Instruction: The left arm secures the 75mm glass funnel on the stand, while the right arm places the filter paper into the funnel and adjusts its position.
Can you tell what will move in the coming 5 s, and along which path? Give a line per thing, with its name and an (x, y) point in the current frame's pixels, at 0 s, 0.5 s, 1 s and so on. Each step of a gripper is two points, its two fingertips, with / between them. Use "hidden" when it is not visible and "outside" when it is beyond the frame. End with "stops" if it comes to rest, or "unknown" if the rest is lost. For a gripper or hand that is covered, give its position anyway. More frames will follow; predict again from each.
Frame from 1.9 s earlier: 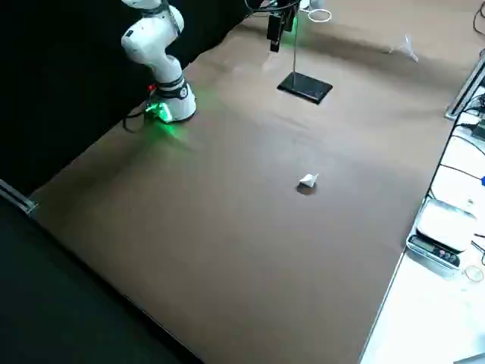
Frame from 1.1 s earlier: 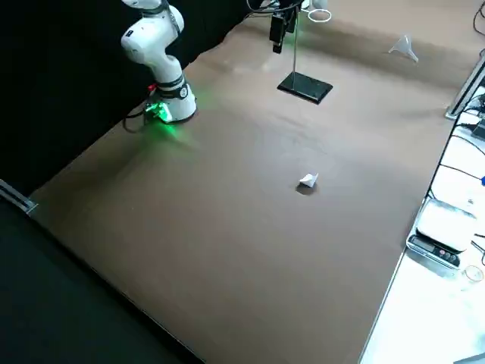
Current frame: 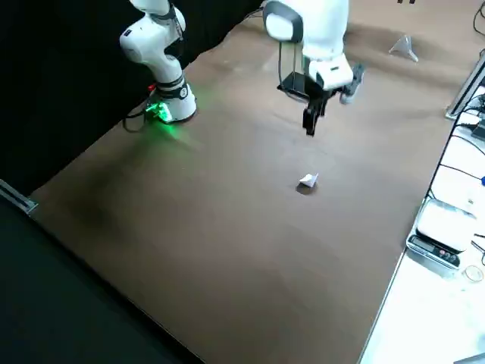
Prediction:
folded white filter paper: (308, 180) (308, 180) (308, 180) (308, 180) (309, 180) (309, 180) (310, 180) (310, 180) (308, 176) (302, 147) (296, 117)
clear glass funnel: (404, 48) (404, 48) (404, 48) (404, 48) (404, 48) (405, 48) (405, 49) (407, 49) (408, 48) (414, 38) (415, 26)
left gripper: (310, 135)/(321, 115) (309, 174)/(317, 154) (302, 186)/(311, 168) (299, 189)/(308, 171) (300, 189)/(307, 174) (301, 187)/(306, 177) (303, 185)/(305, 180) (303, 184)/(304, 181) (301, 179)/(302, 177) (296, 151)/(298, 149) (291, 122)/(292, 119)
right gripper: (400, 2)/(412, 3) (396, 22)/(414, 20) (397, 29)/(417, 26) (399, 34)/(417, 31) (402, 37)/(416, 34) (404, 37)/(414, 35) (407, 37)/(412, 36) (408, 37)/(411, 36) (409, 36)/(412, 35) (414, 26)/(417, 25) (417, 19)/(420, 18)

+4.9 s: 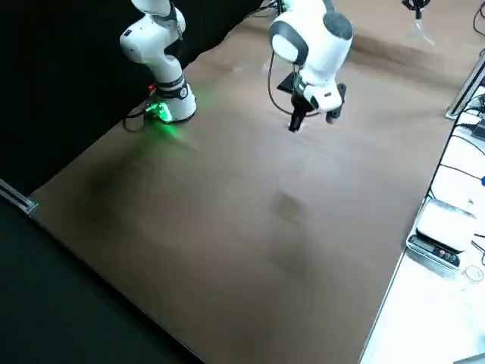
folded white filter paper: (297, 125) (293, 95) (293, 91) (293, 93) stops
clear glass funnel: (418, 31) (408, 13) (403, 7) (399, 4) (395, 1) (392, 1) (388, 1) (385, 1) (381, 1) (378, 1) (377, 1)
left gripper: (293, 130)/(294, 128) (286, 98)/(288, 95) (285, 93)/(288, 91) (286, 95)/(288, 93) stops

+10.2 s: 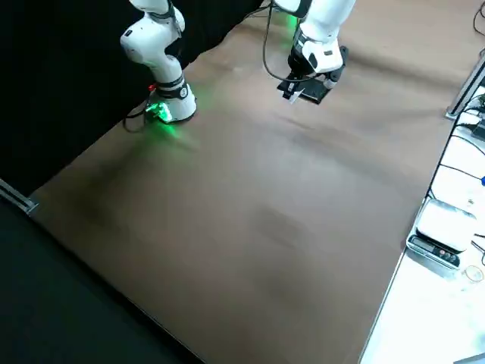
folded white filter paper: (294, 96) (294, 96) (298, 79) (304, 54) (308, 31) (311, 12) (314, 3) (317, 10) (318, 14) stops
left gripper: (286, 98)/(289, 96) (286, 98)/(289, 96) (291, 81)/(293, 79) (297, 55)/(299, 53) (302, 36)/(304, 34) outside outside outside (311, 19)/(315, 15) (311, 26)/(317, 20) (311, 34)/(319, 25)

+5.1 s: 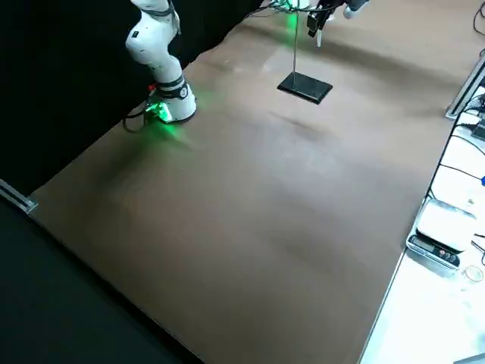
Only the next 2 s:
left gripper: (311, 36)/(320, 26) (296, 44)/(306, 36) (292, 45)/(306, 32) (290, 48)/(305, 32) (287, 52)/(303, 33)

